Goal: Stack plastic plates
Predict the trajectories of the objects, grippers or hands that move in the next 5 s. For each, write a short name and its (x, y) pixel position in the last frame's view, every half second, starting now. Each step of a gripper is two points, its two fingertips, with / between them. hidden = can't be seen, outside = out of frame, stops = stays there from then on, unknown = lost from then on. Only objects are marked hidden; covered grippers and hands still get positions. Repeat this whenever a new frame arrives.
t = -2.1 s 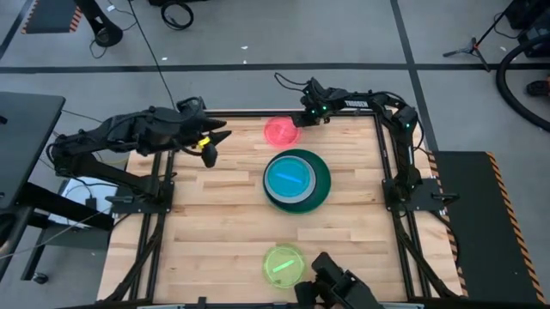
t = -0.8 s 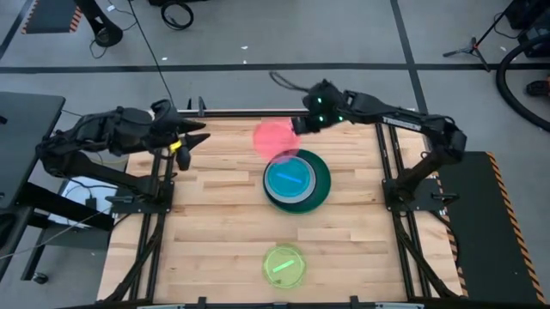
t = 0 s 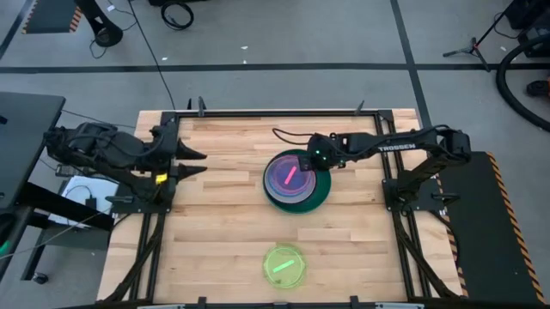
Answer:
translucent lime green plastic plate: (284, 266) (284, 266) (284, 266) (284, 266) (284, 267) (284, 271) (285, 238) (286, 179) stops
robot's left gripper: (207, 157)/(208, 167) (207, 157)/(207, 167) (205, 163)/(205, 173) (207, 155)/(208, 166) (206, 174)/(205, 184) (208, 183)/(208, 194) (208, 179)/(209, 190) (215, 180)/(217, 191) (218, 183)/(220, 194) (216, 176)/(219, 185) (251, 171)/(252, 174)
robot's right gripper: (309, 167)/(309, 167) (306, 168)/(310, 167) (301, 208)/(305, 204) (296, 259)/(304, 254) (298, 260)/(306, 255) (304, 257)/(305, 256) (297, 227)/(297, 227) (307, 175)/(307, 175) (305, 172)/(308, 172) (305, 165)/(314, 162) (301, 178)/(302, 174)

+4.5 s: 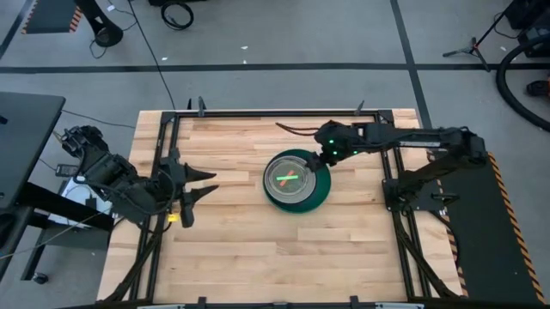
robot's left gripper: (216, 176)/(219, 185) (251, 171)/(252, 174) (254, 148)/(254, 148) (220, 132)/(220, 132) (210, 131)/(210, 131) (196, 145)/(197, 146) (180, 155)/(180, 155) (208, 166)/(208, 167) (215, 177)/(215, 177) stops
robot's right gripper: (305, 165)/(314, 162) (301, 178)/(302, 174) (311, 154)/(311, 153) (345, 137)/(345, 136) (355, 130)/(355, 129) (374, 149)/(374, 148) (369, 151)/(369, 150) (349, 167)/(348, 166) (338, 176)/(338, 175) stops

